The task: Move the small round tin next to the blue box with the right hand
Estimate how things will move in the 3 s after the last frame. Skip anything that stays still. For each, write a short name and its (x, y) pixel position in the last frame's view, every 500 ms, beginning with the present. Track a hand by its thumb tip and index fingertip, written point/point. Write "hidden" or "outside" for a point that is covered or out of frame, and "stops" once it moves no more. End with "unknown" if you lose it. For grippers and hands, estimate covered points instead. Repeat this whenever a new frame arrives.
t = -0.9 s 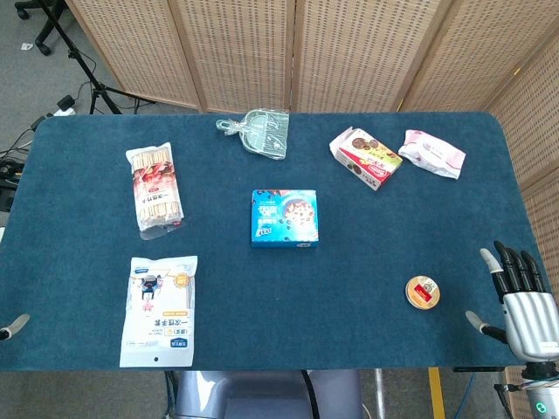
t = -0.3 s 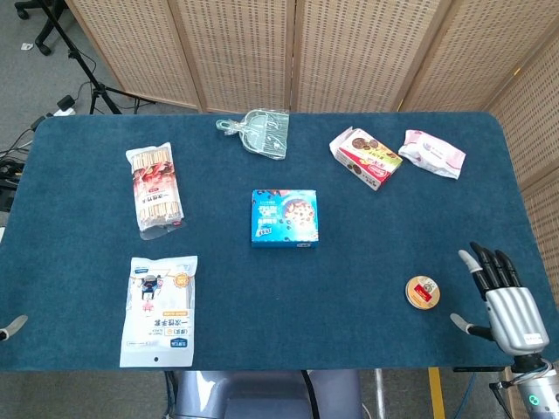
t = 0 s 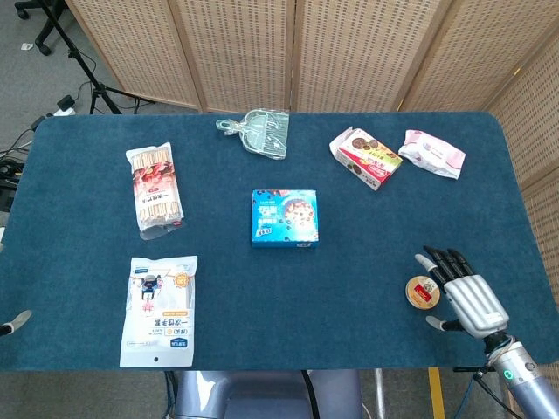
small round tin: (423, 292) (423, 292) (421, 294) (398, 260) (372, 214) (355, 215) (348, 216)
left robot hand: (30, 312)/(1, 247) (31, 310)/(4, 244) (31, 309)/(4, 243) (34, 308)/(9, 241) (39, 300)/(15, 235) (43, 297)/(20, 232) (42, 297)/(19, 232)
right robot hand: (428, 319)/(417, 256) (422, 317)/(404, 266) (424, 312)/(412, 275) (401, 279)/(391, 242) (373, 231)/(368, 198) (356, 231)/(352, 199) (354, 235)/(346, 184)

